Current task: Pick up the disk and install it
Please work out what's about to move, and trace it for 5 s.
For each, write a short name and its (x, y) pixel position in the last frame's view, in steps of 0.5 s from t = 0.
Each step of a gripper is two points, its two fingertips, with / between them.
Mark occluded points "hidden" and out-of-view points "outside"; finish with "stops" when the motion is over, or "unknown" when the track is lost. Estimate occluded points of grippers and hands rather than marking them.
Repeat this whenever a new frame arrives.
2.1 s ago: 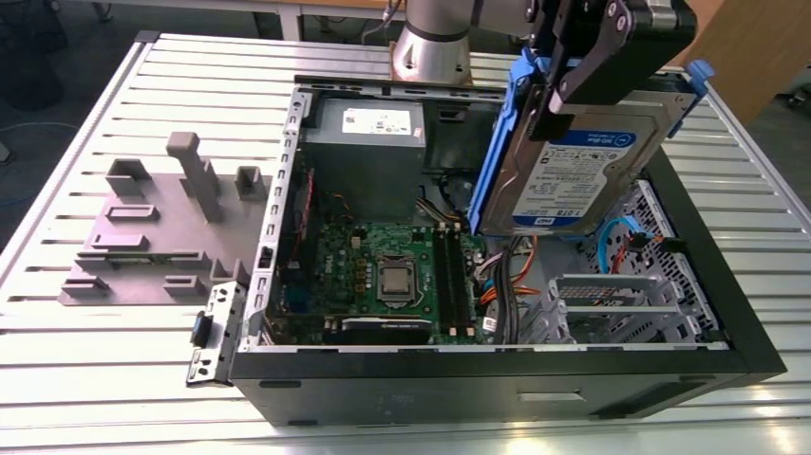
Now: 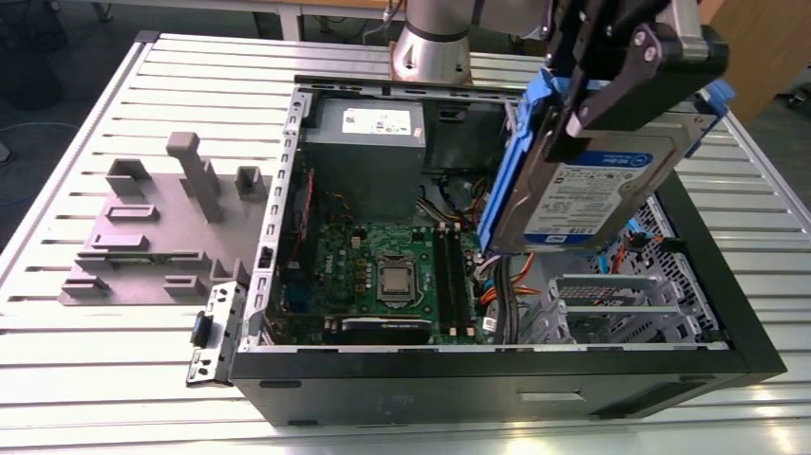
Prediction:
hard drive in blue caddy: (593, 171) (606, 183) (618, 196) (632, 203) (646, 208) (660, 213) (670, 218) (675, 222) (680, 225) (678, 230) (676, 234)
gripper: (545, 126)/(556, 154) (561, 134)/(573, 163) (571, 152)/(584, 183) (599, 159)/(613, 189) (618, 165)/(633, 195) (628, 170)/(643, 201) (637, 175)/(653, 205) (644, 181)/(659, 210) (648, 186)/(664, 215) (646, 190)/(662, 219) (644, 196)/(659, 225)

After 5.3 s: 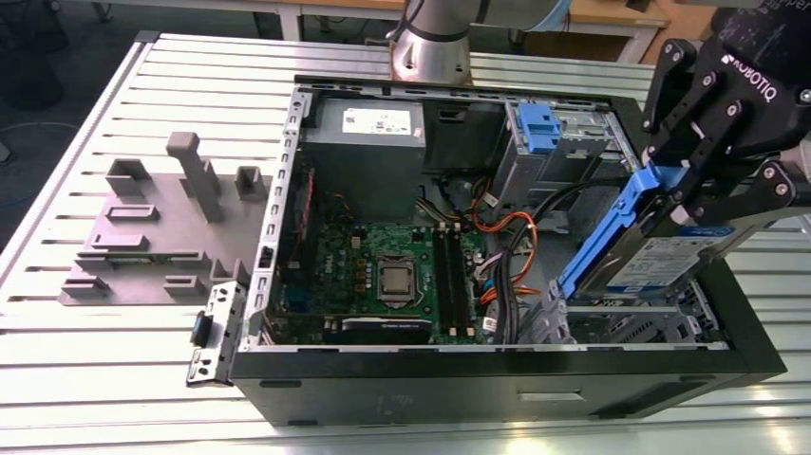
hard drive in blue caddy: (674, 236) (673, 239) (671, 240) (670, 241) (670, 241) (670, 241) (637, 274) (604, 306) stops
gripper: (643, 199)/(658, 228) (641, 203)/(656, 232) (641, 203)/(656, 232) (641, 203)/(655, 232) (640, 203)/(655, 233) (640, 203)/(655, 233) (640, 203)/(655, 233) (637, 197)/(659, 241) (631, 206)/(651, 248) (629, 223)/(639, 245) (627, 239)/(628, 242)

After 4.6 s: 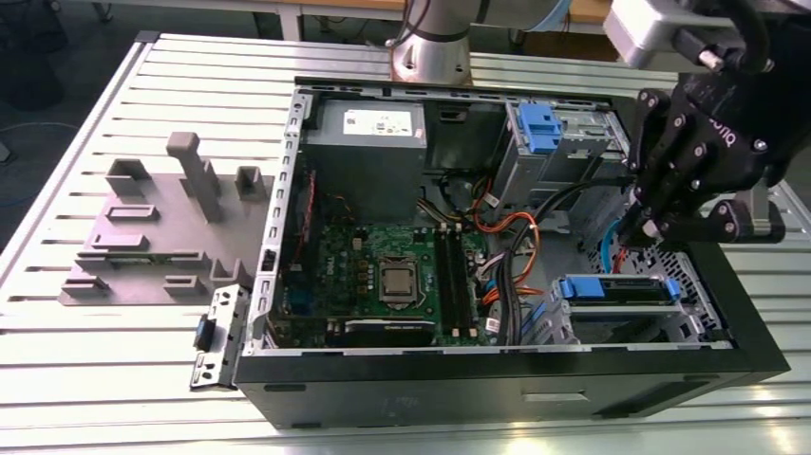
gripper: (629, 227)/(636, 244) (627, 241)/(627, 242) (621, 248)/(621, 249) (616, 254)/(616, 255) (611, 260)/(611, 260) (606, 265)/(606, 266) (602, 270)/(602, 271) (601, 271)/(601, 271) (602, 271)/(602, 271) (612, 271)/(612, 271) (627, 271)/(627, 271)

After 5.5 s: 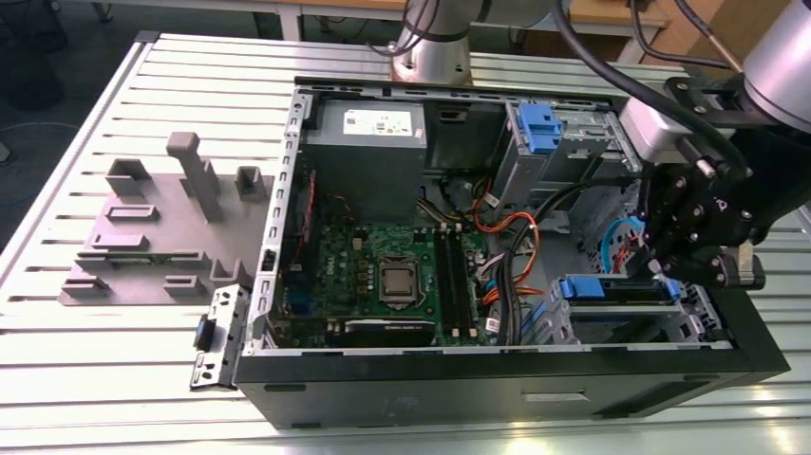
gripper: (640, 270)/(640, 271) (647, 270)/(648, 271) (649, 270)/(649, 271) (649, 270)/(649, 271) (651, 270)/(651, 271) (660, 270)/(660, 270) (667, 269)/(667, 270) (671, 265)/(671, 266) (677, 259)/(677, 260) (679, 257)/(679, 258) (682, 253)/(682, 253)

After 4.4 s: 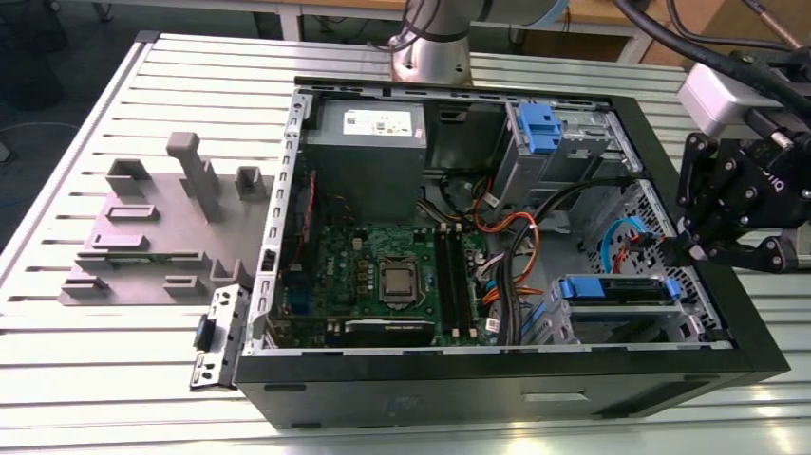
gripper: (678, 258)/(679, 259) (682, 254)/(682, 254) (683, 248)/(683, 248) (685, 242)/(685, 243) (685, 238)/(685, 239) (684, 238)/(684, 238) (684, 238)/(684, 238) (684, 237)/(684, 238) (680, 229)/(689, 246) stops

